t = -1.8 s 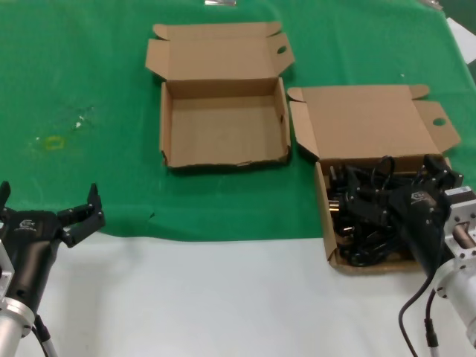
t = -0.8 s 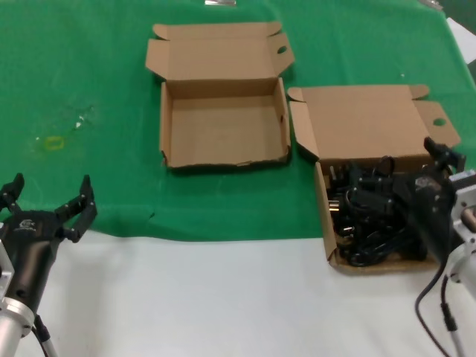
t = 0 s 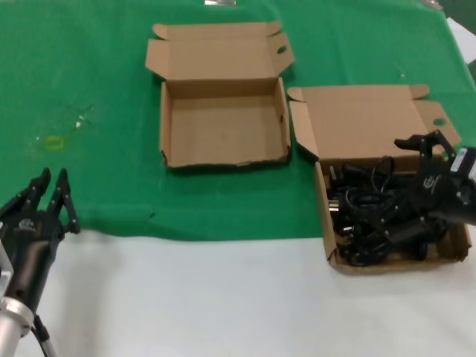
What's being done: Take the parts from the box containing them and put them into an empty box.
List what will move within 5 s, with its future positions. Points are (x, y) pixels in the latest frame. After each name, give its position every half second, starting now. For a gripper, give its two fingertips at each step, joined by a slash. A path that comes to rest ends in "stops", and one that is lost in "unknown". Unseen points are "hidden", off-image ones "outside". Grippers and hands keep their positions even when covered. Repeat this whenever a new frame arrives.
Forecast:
bundled black power cord: (385, 195) (385, 195) (385, 195) (385, 195) (385, 195) (385, 195) (383, 187) (374, 158) (343, 130) (304, 118) (265, 105)
robot's right gripper: (364, 210)/(398, 144) (413, 231)/(409, 157) (424, 219)/(407, 149) (402, 217)/(384, 152) (400, 221)/(386, 169) (402, 217)/(394, 186) (396, 201)/(393, 187) (379, 166)/(377, 155) (350, 135)/(349, 124) (314, 113)/(313, 103) (270, 107)/(269, 97)

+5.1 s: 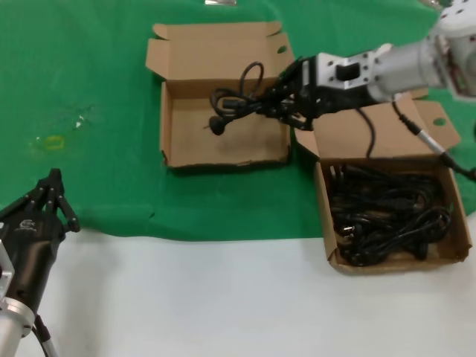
bundled black power cord: (257, 103) (246, 104) (236, 105) (231, 107) (231, 119) (231, 126) stops
robot's left gripper: (48, 176)/(54, 176) (48, 176)/(54, 176) (48, 176)/(54, 176) (48, 176)/(54, 176) (48, 176)/(54, 176) (48, 176)/(54, 176) (47, 177)/(55, 176) (40, 177)/(62, 177) (26, 181)/(74, 179) (9, 187)/(86, 185) (4, 189)/(89, 187)
robot's right gripper: (262, 110)/(262, 99) (239, 109)/(239, 98) (233, 114)/(233, 104) (231, 118)/(232, 108) (233, 121)/(233, 106) (235, 115)/(239, 84) (237, 125)/(247, 69) (236, 145)/(260, 86) (248, 159)/(287, 107) (276, 167)/(327, 127) (316, 172)/(379, 145)

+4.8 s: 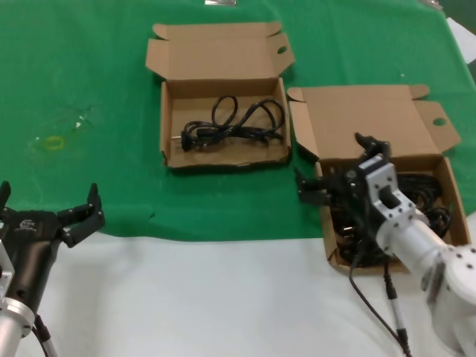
robot's right gripper: (298, 171)/(357, 138) (344, 173)/(414, 154) (361, 173)/(434, 158) stops

